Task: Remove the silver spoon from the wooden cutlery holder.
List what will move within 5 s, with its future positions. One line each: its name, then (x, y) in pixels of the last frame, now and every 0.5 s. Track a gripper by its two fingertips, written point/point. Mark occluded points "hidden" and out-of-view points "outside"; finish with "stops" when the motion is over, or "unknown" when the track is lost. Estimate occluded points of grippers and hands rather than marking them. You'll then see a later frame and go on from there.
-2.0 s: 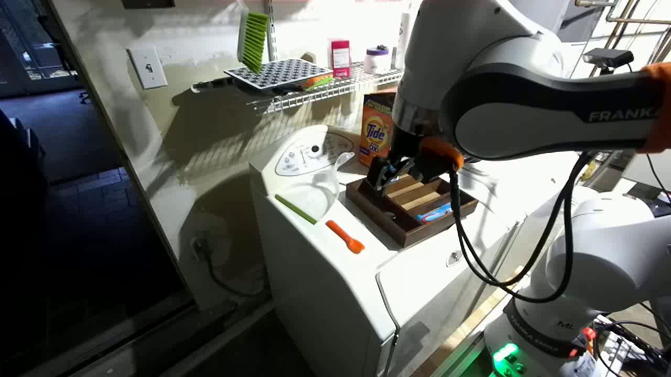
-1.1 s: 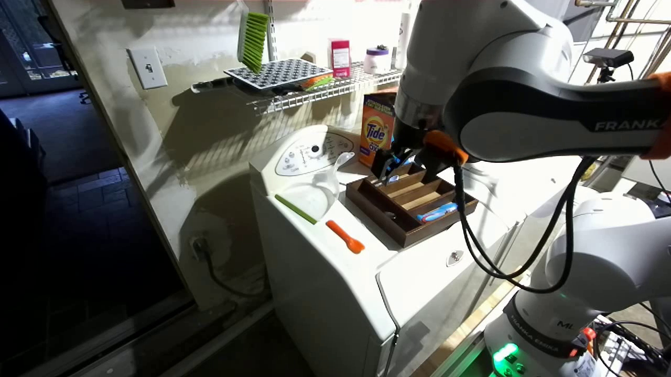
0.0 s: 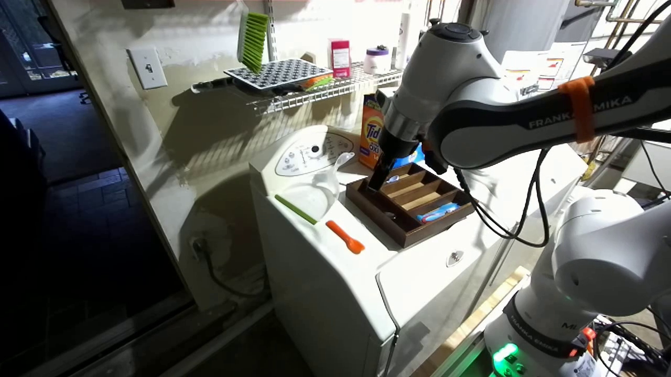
gripper: (382, 166)/(371, 190) (381, 165)/(370, 190) (388, 175)/(383, 201) (381, 172)/(380, 198) (377, 180)/(377, 204) (384, 191)/(387, 214) (388, 195)/(394, 217) (387, 196)/(393, 218) (382, 199)/(389, 220) stops

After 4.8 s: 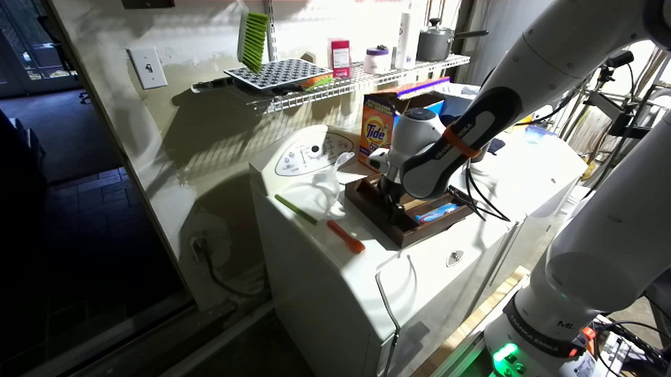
silver spoon: (382, 209) (380, 209) (379, 209) (378, 207) (377, 201) (376, 195) (378, 187) (382, 180) (382, 174) (376, 173) (368, 183)
gripper: (380, 203)/(388, 225) (379, 204)/(385, 222) (377, 206)/(383, 220) (377, 212)/(378, 215) (375, 210)/(376, 211) (375, 202)/(375, 202) (377, 192)/(377, 192) (382, 184)/(382, 184) (381, 174)/(381, 175) (375, 170)/(375, 171) (365, 179)/(365, 179)

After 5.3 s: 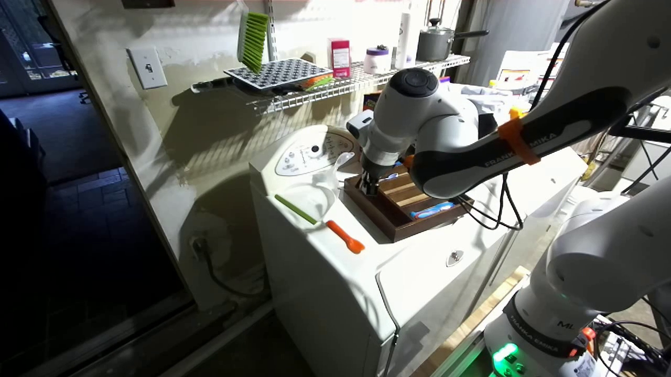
silver spoon: (363, 191) (363, 197) (361, 203) (358, 210) (355, 216) (355, 222) (354, 228) (355, 231) stops
gripper: (363, 187)/(363, 188) (365, 194)/(365, 194) (365, 199)/(365, 200) (363, 206)/(363, 207) (359, 215)/(359, 215) (359, 222)/(359, 222) (360, 228)/(360, 229) (361, 232)/(361, 232) (364, 234)/(364, 235) (370, 236)/(370, 236) (372, 232)/(370, 240)

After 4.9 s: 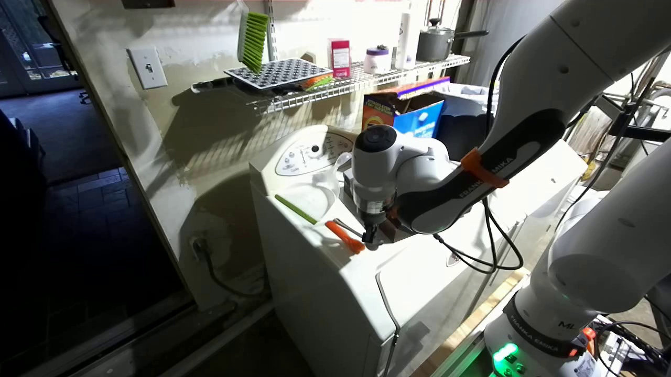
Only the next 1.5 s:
gripper: (372, 234)/(371, 238) (372, 222)/(366, 240) (373, 193)/(356, 215) (376, 171)/(353, 188)

